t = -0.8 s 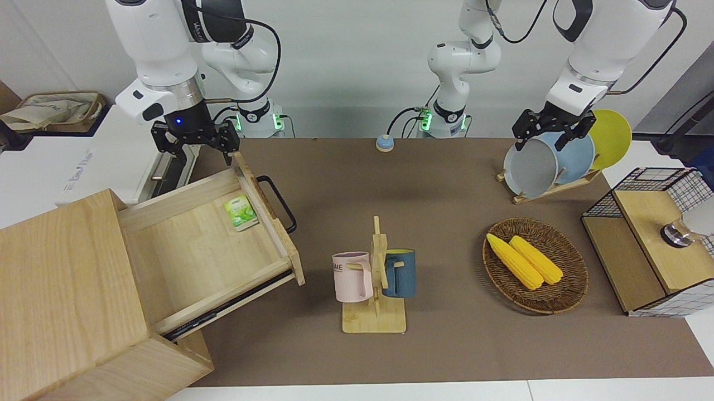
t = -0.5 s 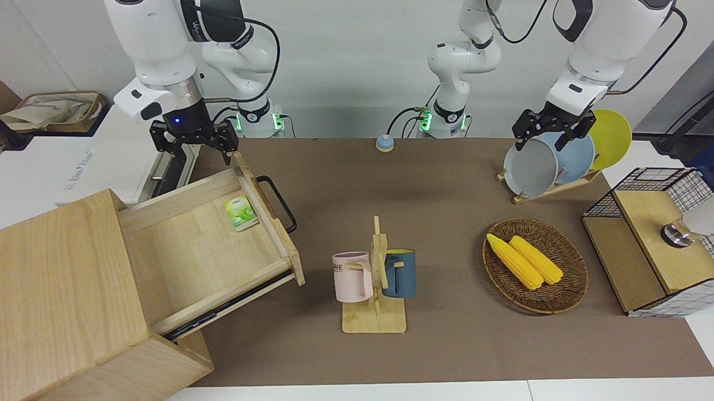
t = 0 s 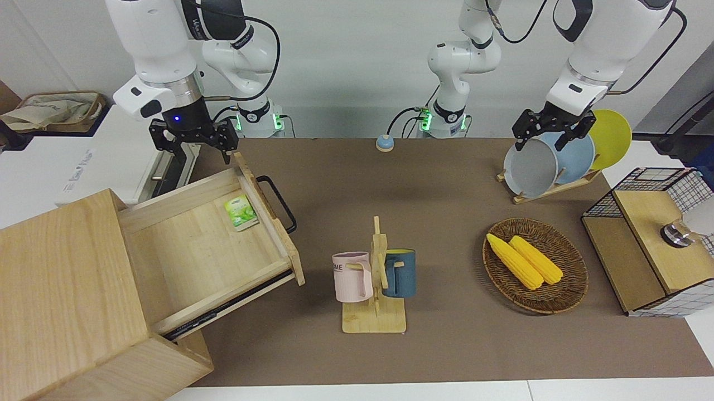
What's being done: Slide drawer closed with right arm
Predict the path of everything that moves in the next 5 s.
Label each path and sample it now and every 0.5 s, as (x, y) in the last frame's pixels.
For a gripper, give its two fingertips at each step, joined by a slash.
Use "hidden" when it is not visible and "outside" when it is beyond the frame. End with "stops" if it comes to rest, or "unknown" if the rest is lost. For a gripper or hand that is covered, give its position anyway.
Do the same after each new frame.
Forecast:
robot's right gripper: (184, 161)/(226, 161) (184, 162)/(226, 162) (193, 164)/(219, 163) (205, 163)/(206, 163) (200, 147)/(201, 147) (242, 136)/(243, 136) (297, 139)/(297, 139) (328, 172)/(328, 172) (327, 193)/(327, 193) (313, 209)/(313, 209) (298, 216)/(298, 216)

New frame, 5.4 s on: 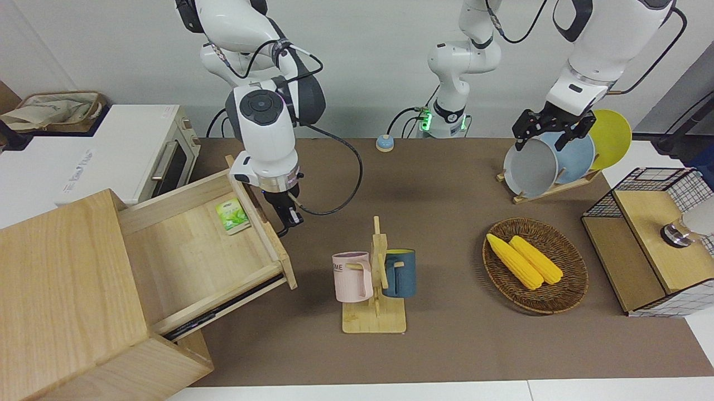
wooden drawer with black handle: (199, 248) (170, 262) (135, 279) (102, 294) (89, 301) stops
small green packet: (233, 215) (205, 228) (169, 243) (138, 257) hidden hidden hidden hidden hidden hidden hidden
robot's right gripper: (290, 223)/(290, 224) (266, 236)/(266, 237) (227, 247)/(227, 248) (197, 252)/(197, 253) (185, 261)/(185, 261) (185, 264)/(186, 264) (202, 261)/(202, 262) (239, 225)/(239, 225) (228, 189)/(228, 189) (214, 170)/(219, 171) (198, 164)/(232, 170)

